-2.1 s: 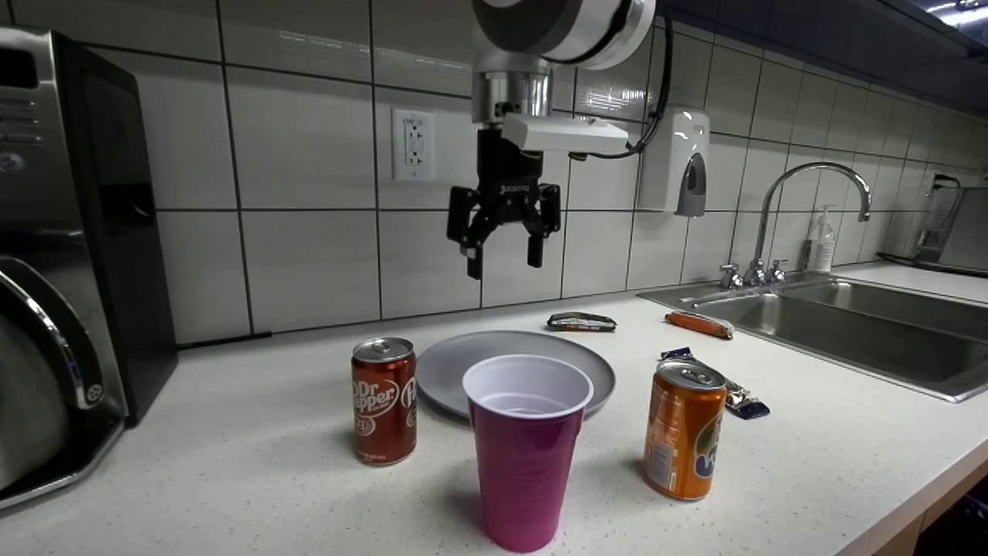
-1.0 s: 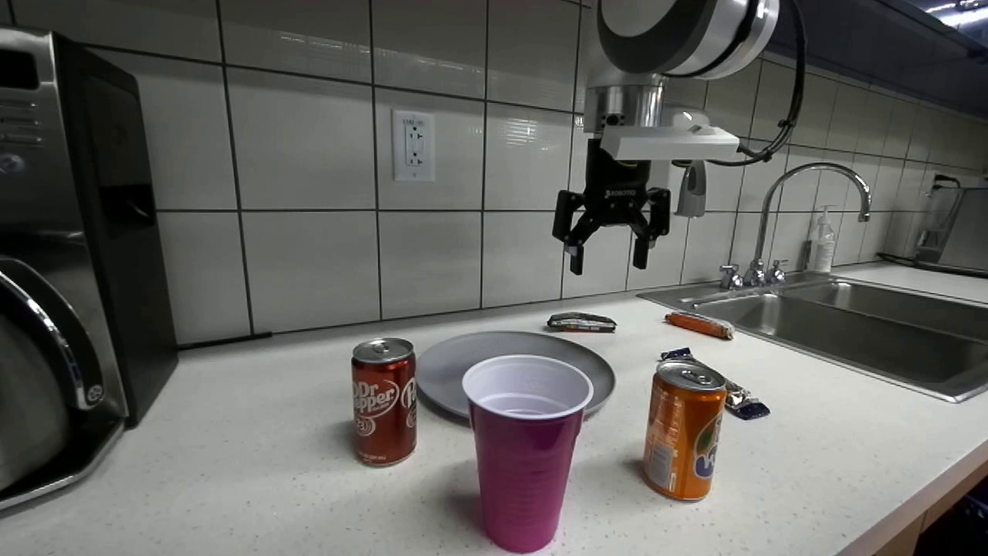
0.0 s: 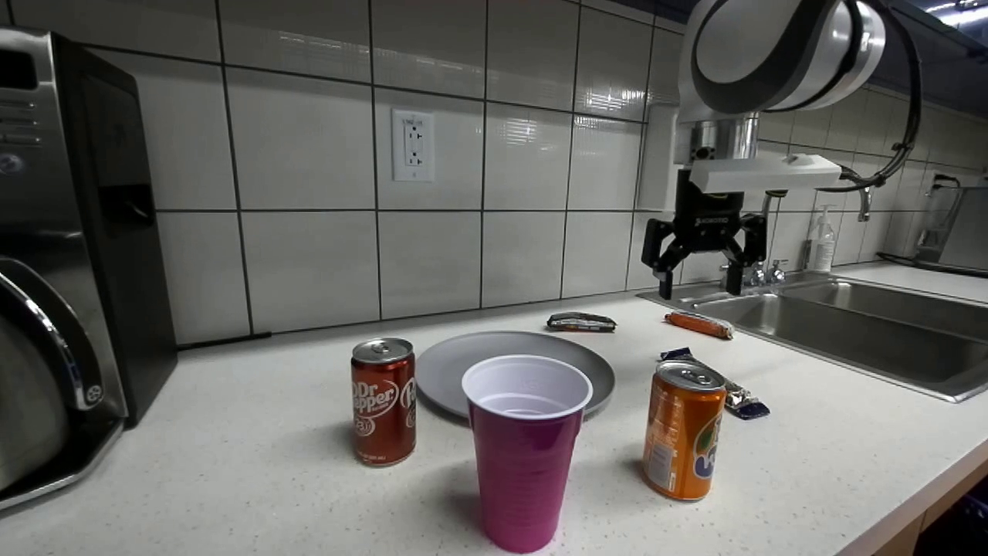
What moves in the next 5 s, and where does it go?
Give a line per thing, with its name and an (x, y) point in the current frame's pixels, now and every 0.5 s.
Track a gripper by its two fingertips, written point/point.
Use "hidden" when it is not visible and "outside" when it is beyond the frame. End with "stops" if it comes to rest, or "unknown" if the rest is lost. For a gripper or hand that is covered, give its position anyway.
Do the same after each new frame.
gripper: (729, 293)/(668, 299) (741, 307)/(682, 314) (740, 312)/(681, 319) (742, 318)/(684, 327) (745, 333)/(687, 344) (747, 350)/(690, 361) (746, 360)/(688, 371) (742, 365)/(685, 377) (733, 370)/(684, 380) (714, 377)/(695, 381) (707, 369)/(688, 372)

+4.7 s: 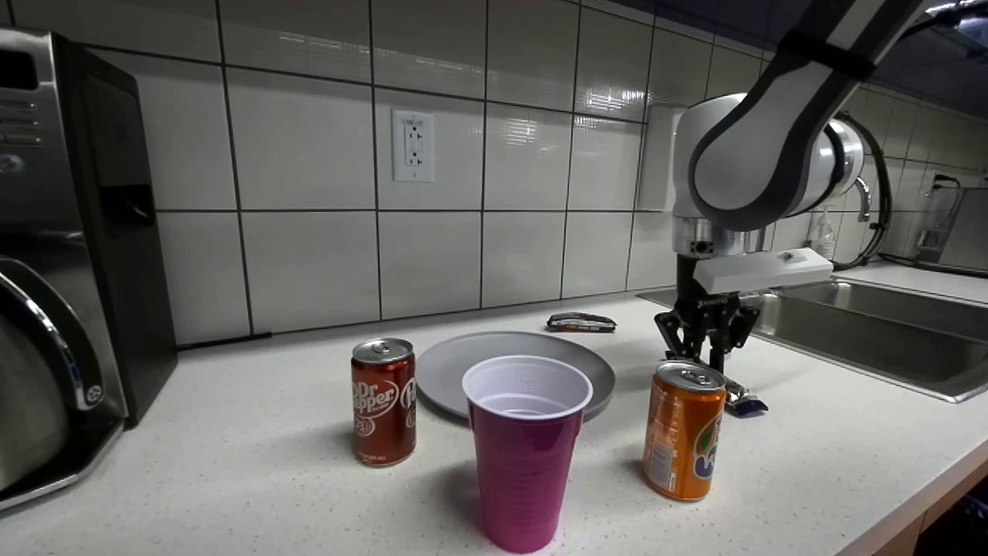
blue and silver snack bar: (712, 383) (691, 369) (668, 355) (633, 343) (600, 338) (569, 342) (540, 349) (522, 356) (503, 363) (487, 371) (482, 377)
gripper: (714, 376)/(695, 380) (700, 364)/(681, 368) (670, 352)/(652, 356) (633, 338)/(615, 342) (601, 332)/(584, 336) (568, 339)/(552, 344) (541, 346)/(526, 352) (517, 347)/(502, 353) (500, 357)/(486, 363) (491, 369)/(477, 376) (491, 364)/(464, 376)

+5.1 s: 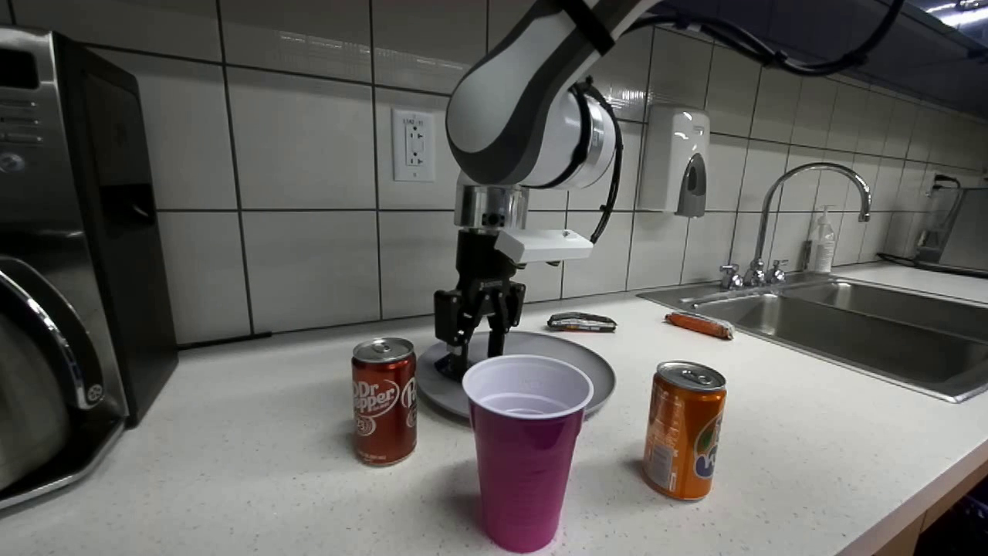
gripper: (492, 360)/(461, 373) (501, 329)/(459, 343) (524, 311)/(485, 323) (547, 304)/(518, 317) (579, 303)/(563, 316) (587, 299)/(576, 313) (587, 299)/(576, 313) (587, 302)/(576, 316) (589, 304)/(579, 319) (597, 304)/(590, 321) (598, 302)/(595, 319)

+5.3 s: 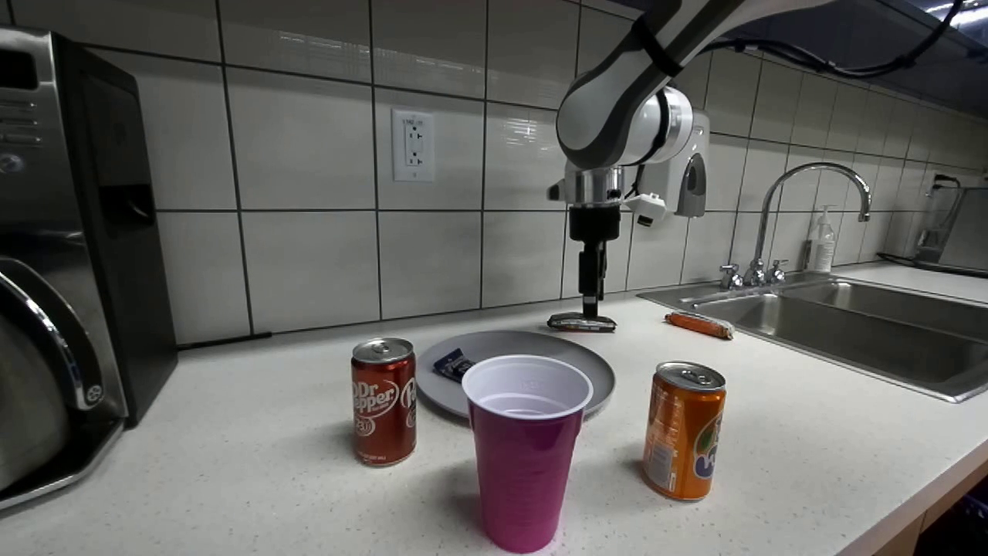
dark brown candy bar: (582, 323) (582, 323) (582, 323) (582, 323) (582, 323) (582, 323) (582, 323) (583, 321) (579, 317) (572, 310) (562, 305)
gripper: (595, 301)/(592, 318) (590, 302)/(588, 319) (586, 305)/(585, 323) (582, 309)/(582, 326) (580, 311)/(580, 328) (578, 312)/(578, 329) (578, 313)/(578, 330) (576, 322)/(576, 329) (574, 321)/(574, 324) (566, 313)/(566, 316) (554, 303)/(553, 306)

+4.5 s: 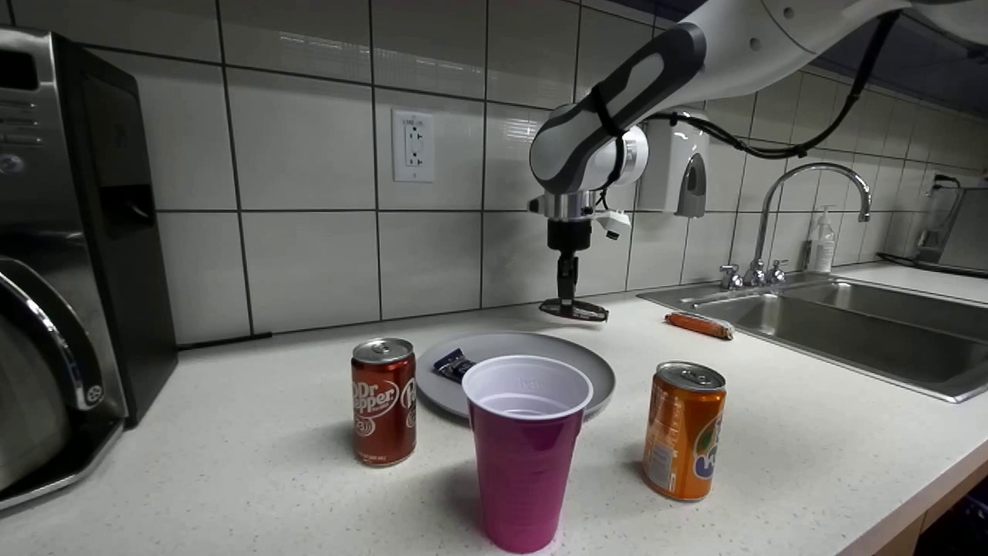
dark brown candy bar: (573, 310) (563, 305) (553, 300) (541, 305) (526, 312) (518, 320) (513, 333) (507, 343) (502, 351) (498, 357) (497, 359)
gripper: (567, 313)/(567, 317) (554, 304)/(554, 307) (546, 304)/(545, 307) (534, 309)/(532, 312) (518, 316)/(516, 319) (507, 325)/(504, 327) (507, 336)/(503, 339) (500, 347)/(495, 350) (494, 358)/(489, 361) (493, 361)/(486, 366) (502, 350)/(480, 362)

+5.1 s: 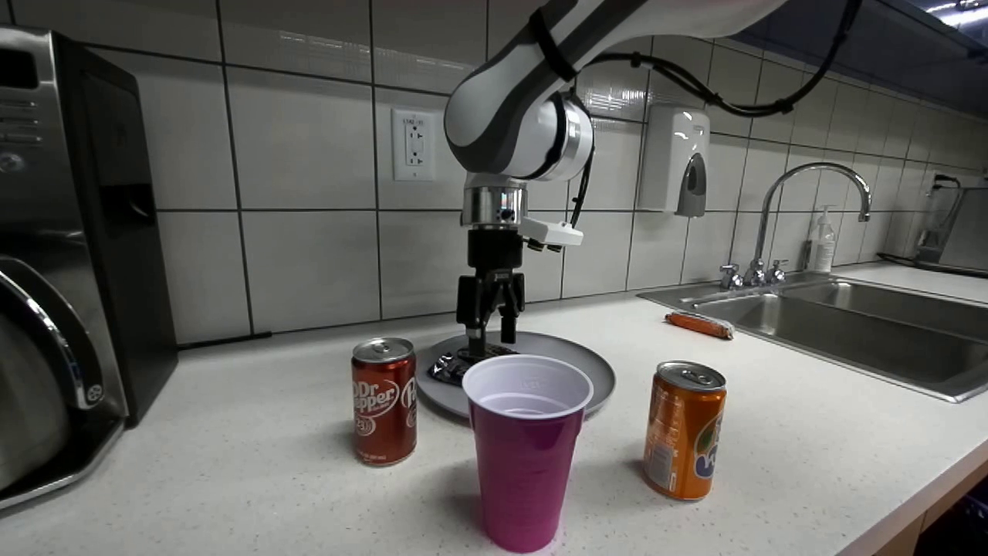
gripper: (506, 345)/(480, 358) (515, 324)/(490, 335) (542, 304)/(518, 312) (582, 294)/(562, 303) (621, 291)/(606, 299) (653, 293)/(646, 301) (681, 291)/(679, 300) (699, 289)/(697, 298) (714, 287)/(710, 297) (719, 293)/(712, 304) (709, 305)/(697, 317)

